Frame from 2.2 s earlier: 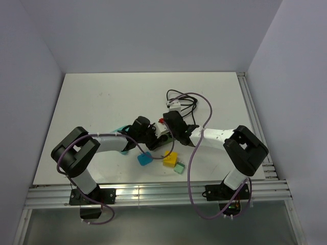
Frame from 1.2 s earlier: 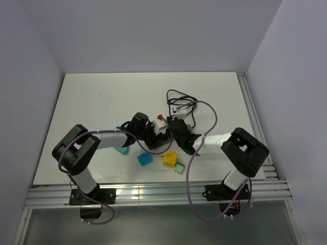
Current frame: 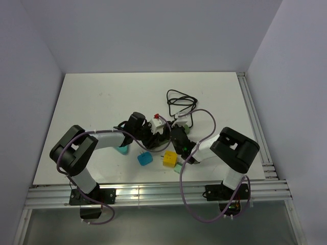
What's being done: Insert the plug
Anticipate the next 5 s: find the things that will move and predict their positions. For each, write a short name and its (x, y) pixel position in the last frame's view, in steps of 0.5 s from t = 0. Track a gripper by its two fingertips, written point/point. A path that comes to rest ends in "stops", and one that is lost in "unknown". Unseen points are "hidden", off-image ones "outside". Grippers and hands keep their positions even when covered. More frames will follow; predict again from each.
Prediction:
green power strip: (169, 136) (169, 136) (170, 136) (171, 138) (173, 137) (176, 138) stops
black coiled power cord: (182, 104) (182, 104) (183, 104) (184, 104) (184, 105) (187, 107) (189, 108) stops
robot's left gripper: (157, 138)/(160, 145) (156, 138)/(160, 144) (156, 138)/(160, 145) (158, 140)/(161, 147) (161, 138)/(164, 144) (163, 139)/(166, 146) (165, 139)/(167, 146) (166, 138)/(169, 144) (168, 136)/(171, 143) (165, 137)/(168, 144) (165, 138)/(168, 145)
robot's right gripper: (164, 129)/(171, 128) (164, 128)/(171, 127) (164, 129)/(171, 128) (166, 130)/(173, 130) (164, 129)/(177, 129) (166, 132)/(179, 131) (168, 135)/(182, 134) (169, 132)/(184, 132) (172, 131)/(187, 133) (176, 132)/(192, 132) (176, 131)/(189, 130)

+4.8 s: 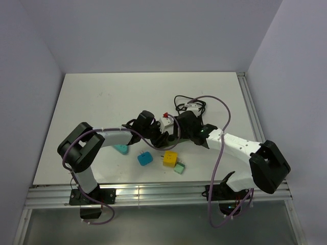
small pale orange plug: hidden hidden hidden (188, 132) hidden hidden hidden (186, 131) (186, 128) (185, 126) (184, 126)
robot's right gripper: (175, 132)/(190, 131) (182, 128)/(182, 128) (180, 125)/(180, 125) (179, 122)/(179, 122) (180, 128)/(180, 128) (181, 124)/(181, 124) (180, 129)/(180, 129) (182, 127)/(182, 127) (190, 117)/(190, 117) (185, 116)/(195, 119) (181, 117)/(191, 121)

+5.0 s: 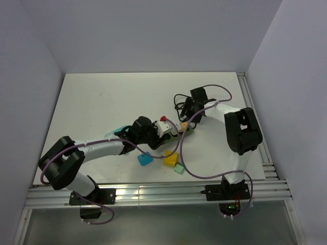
black coiled power cord: (188, 106) (194, 100) (203, 98) (205, 101) stops
robot's left gripper: (161, 135)/(165, 142) (160, 134)/(164, 141) (160, 135)/(164, 142) (161, 134)/(165, 141) (162, 130)/(167, 139) (155, 118)/(166, 130) (131, 114)/(147, 118) (125, 121)/(140, 121) (124, 124)/(139, 122) stops
robot's right gripper: (181, 117)/(190, 121) (188, 109)/(188, 109) (209, 76)/(215, 89) (209, 81)/(218, 93) (207, 94)/(216, 105) (198, 110)/(209, 118) (184, 128)/(196, 129) (175, 143)/(187, 138) (172, 148)/(184, 140) (172, 155)/(183, 148) (167, 164)/(179, 155)

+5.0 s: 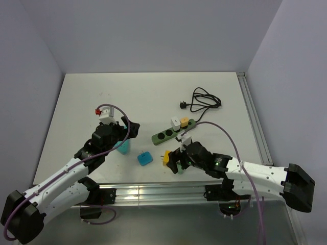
yellow cube adapter: (170, 159) (162, 156) (153, 154) (152, 153) (152, 153) (153, 153) (152, 152) stops
blue square plug: (145, 159) (143, 158) (141, 158) (140, 158) (140, 158) stops
robot's left gripper: (124, 126)/(138, 124) (123, 127)/(138, 124) (120, 126)/(135, 122) (117, 127)/(132, 122) (118, 129)/(133, 124) (119, 129)/(134, 124) (119, 129)/(134, 125) (120, 130)/(135, 126) (123, 132)/(137, 128) (132, 140)/(143, 133) (135, 142)/(144, 136)
robot's right gripper: (167, 164)/(179, 154) (161, 162)/(172, 152) (151, 155)/(159, 148) (144, 155)/(156, 143) (146, 154)/(159, 144) (146, 158)/(159, 151) (159, 157)/(165, 155) (153, 168)/(164, 164) (151, 161)/(166, 152) (161, 145)/(171, 139) (161, 146)/(162, 146)

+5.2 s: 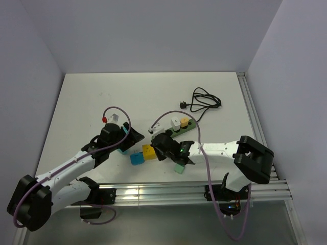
yellow cube adapter: (150, 152) (146, 153) (145, 154) (144, 154) (144, 154) (144, 152) (146, 149) (146, 148) (146, 149) (143, 151) (143, 151)
blue square plug: (137, 158) (133, 159) (131, 159) stops
robot's left gripper: (134, 142)/(143, 136) (131, 139)/(140, 133) (120, 133)/(132, 125) (116, 134)/(128, 125) (115, 135)/(126, 126) (107, 138)/(119, 127) (106, 143)/(116, 130) (107, 145)/(115, 131) (108, 145)/(117, 132) (109, 143)/(119, 131) (110, 142)/(120, 131)
robot's right gripper: (156, 152)/(156, 152) (148, 157)/(154, 152) (148, 162)/(157, 147) (144, 159)/(150, 144) (143, 160)/(148, 148) (144, 157)/(149, 147) (145, 153)/(151, 143) (145, 154)/(151, 144) (144, 154)/(150, 145) (143, 158)/(152, 146) (142, 162)/(151, 149)

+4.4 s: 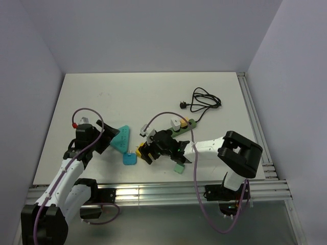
yellow cube adapter: (143, 151) (143, 151) (143, 151) (142, 150) (140, 146) (141, 141) (148, 132) (147, 134) stops
robot's left gripper: (109, 143)/(118, 131) (110, 142)/(120, 131) (110, 142)/(120, 131) (110, 142)/(120, 131) (109, 140)/(119, 129) (106, 140)/(117, 129) (100, 138)/(110, 125) (99, 141)/(108, 128) (101, 141)/(110, 128) (105, 138)/(111, 130) (108, 134)/(111, 129)
robot's right gripper: (141, 156)/(150, 146) (143, 163)/(152, 150) (141, 160)/(149, 148) (141, 157)/(147, 148) (139, 156)/(146, 147) (141, 149)/(148, 140) (147, 139)/(155, 131) (146, 142)/(154, 134) stops

